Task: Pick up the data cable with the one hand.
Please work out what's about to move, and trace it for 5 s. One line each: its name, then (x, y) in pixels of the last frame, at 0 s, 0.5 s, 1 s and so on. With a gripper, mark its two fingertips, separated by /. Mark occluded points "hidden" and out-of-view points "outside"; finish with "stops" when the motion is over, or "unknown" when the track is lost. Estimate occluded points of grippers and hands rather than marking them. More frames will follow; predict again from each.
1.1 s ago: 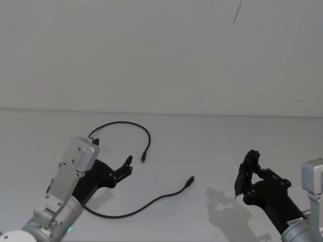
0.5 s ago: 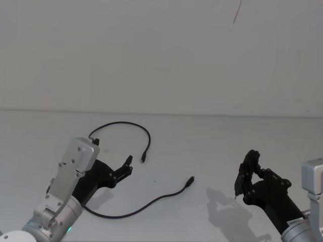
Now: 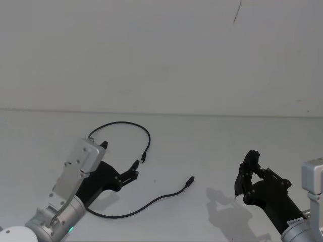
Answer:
black data cable: (126, 170) (126, 170) (126, 170) (126, 170) (126, 170) (126, 170) (126, 170) (126, 170) (125, 169) (129, 167) (134, 169)
left gripper: (106, 142)/(138, 161) (124, 153)/(151, 176) (140, 171)/(162, 198) (150, 184)/(168, 213) (153, 187)/(170, 215) (154, 185)/(172, 212) (156, 186)/(170, 206) (160, 189)/(166, 198) (160, 192)/(163, 195) (165, 187)/(166, 191) (161, 189)/(163, 194)

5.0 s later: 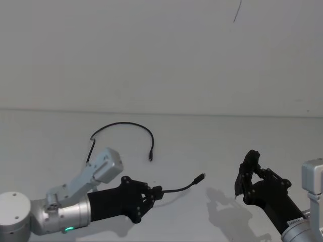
black voltage tester pen: (246, 173) (246, 173) (246, 173) (242, 162) (239, 153) (233, 148) (227, 143) (223, 143) (220, 147) (218, 150) (217, 150)
left gripper: (161, 189)/(163, 194) (154, 195)/(155, 200) (153, 191)/(155, 196) stops
right gripper: (244, 166)/(253, 163) (244, 166)/(253, 163) (244, 166)/(253, 163) (240, 156)/(249, 154) (237, 147)/(246, 145) (231, 141)/(240, 140) (226, 136)/(235, 135) (222, 136)/(231, 135) (219, 140)/(228, 138) (216, 143)/(225, 142) (215, 144)/(224, 142)

